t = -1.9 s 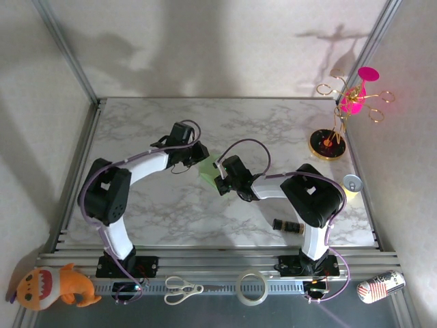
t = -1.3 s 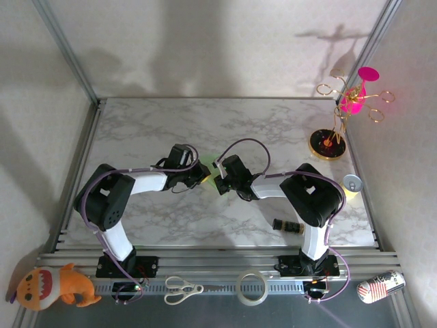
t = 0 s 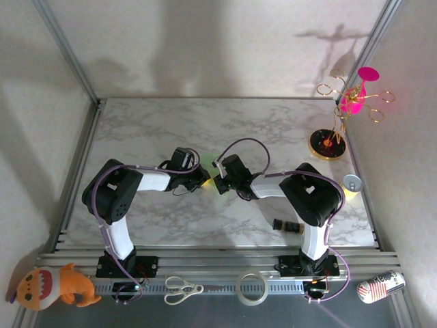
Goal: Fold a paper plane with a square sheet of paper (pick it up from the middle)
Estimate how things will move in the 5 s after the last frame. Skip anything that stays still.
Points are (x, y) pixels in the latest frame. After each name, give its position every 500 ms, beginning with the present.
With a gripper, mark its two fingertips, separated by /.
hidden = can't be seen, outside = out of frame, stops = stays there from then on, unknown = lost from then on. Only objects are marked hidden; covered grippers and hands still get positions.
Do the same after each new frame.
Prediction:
robot's right gripper: (217, 180)/(218, 179) (215, 181)/(219, 178) (216, 174)/(221, 173) (214, 186)/(214, 186) (215, 187)/(215, 187) (216, 188)/(217, 188) (217, 189)/(218, 189) (219, 192)/(221, 192) (223, 196)/(224, 195) (217, 187)/(218, 187) (218, 190)/(219, 190)

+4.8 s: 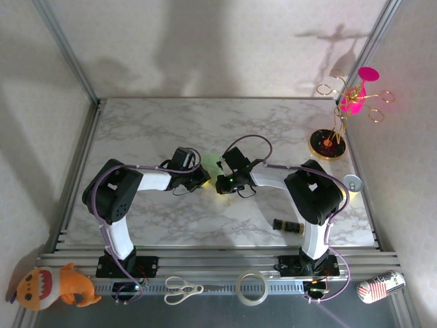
robot's left gripper: (209, 180)/(210, 179) (213, 179)/(213, 178) (215, 182)/(215, 182) (210, 181)/(211, 181) (194, 171)/(194, 171) (204, 165)/(205, 165) (208, 177)/(208, 177) (208, 177)/(208, 177) (208, 173)/(211, 171) (194, 171)/(200, 165) (197, 177)/(201, 171)
robot's right gripper: (218, 190)/(219, 190) (219, 190)/(219, 190) (219, 190)/(219, 190) (219, 191)/(219, 191) (219, 190)/(219, 190) (218, 190)/(218, 190) (213, 185)/(214, 185) (217, 191)/(217, 191) (220, 187)/(223, 187) (213, 172)/(217, 173) (215, 177)/(219, 178)

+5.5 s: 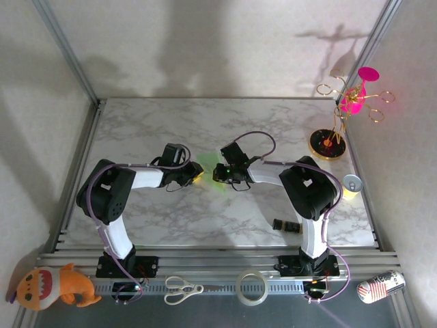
robot's left gripper: (200, 175)/(203, 172) (203, 174)/(205, 172) (204, 172)/(205, 170) (205, 170)/(205, 170) (207, 162)/(207, 162) (207, 161)/(207, 161) (198, 159)/(200, 156) (193, 169)/(194, 166) (200, 172)/(201, 170) stops
robot's right gripper: (215, 178)/(219, 178) (217, 176)/(220, 176) (216, 175)/(220, 175) (216, 175)/(221, 174) (215, 169)/(223, 165) (214, 177)/(223, 172) (218, 176)/(221, 174) (217, 177)/(219, 176) stops

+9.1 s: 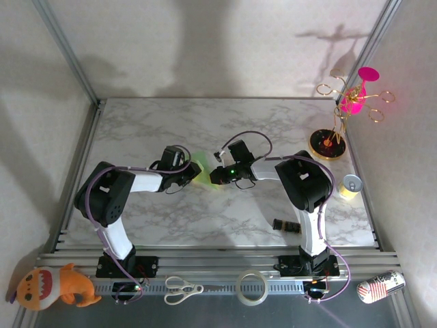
robot's left gripper: (197, 173)/(200, 171) (198, 167)/(200, 166) (203, 166)/(204, 165) (206, 164)/(207, 163) (208, 160)/(209, 159) (204, 158)/(205, 157) (205, 167)/(206, 165) (208, 164)/(209, 163) (207, 164)/(208, 163) (207, 164)/(207, 164) (204, 158)/(205, 157)

